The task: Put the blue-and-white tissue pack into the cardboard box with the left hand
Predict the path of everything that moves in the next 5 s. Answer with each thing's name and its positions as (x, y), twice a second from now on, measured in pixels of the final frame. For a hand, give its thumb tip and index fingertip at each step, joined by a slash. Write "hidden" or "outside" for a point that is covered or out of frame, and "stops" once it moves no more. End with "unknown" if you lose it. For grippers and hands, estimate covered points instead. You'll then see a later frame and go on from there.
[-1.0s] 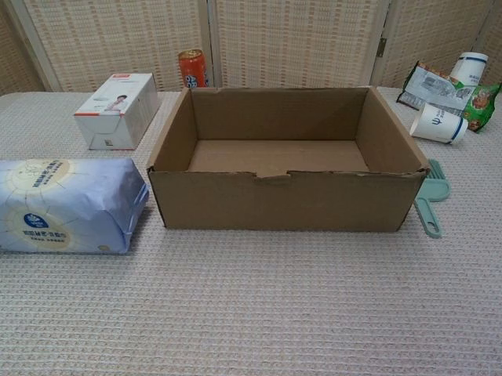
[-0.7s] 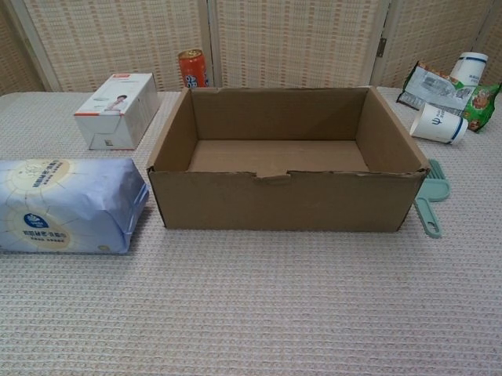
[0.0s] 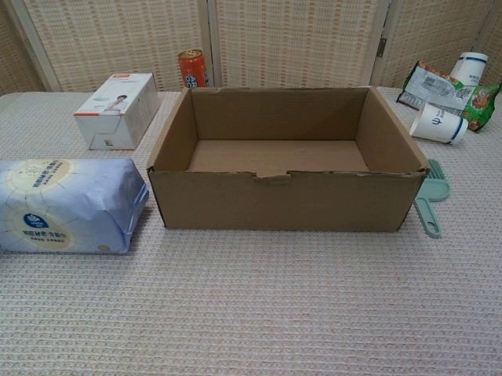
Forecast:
blue-and-white tissue pack: (53, 205) (53, 205) (53, 205) (53, 205) (44, 200) (11, 85) (99, 49) (235, 47) (295, 70) (296, 83) (281, 112)
left robot hand: outside (4, 226)/(36, 152) (27, 226)/(80, 154) (36, 231)/(85, 164) (27, 219)/(64, 162) (0, 100)/(19, 38) (81, 74)/(110, 0) (216, 77)/(249, 0) (273, 98)/(302, 17) (277, 105)/(305, 25) (262, 94)/(293, 7)

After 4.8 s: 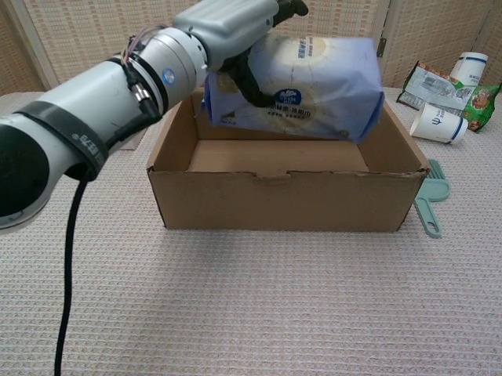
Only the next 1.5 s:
blue-and-white tissue pack: (293, 88) (264, 149) stops
left robot hand: (275, 101)/(307, 12) (243, 83)/(273, 0) (67, 40)/(82, 0) outside

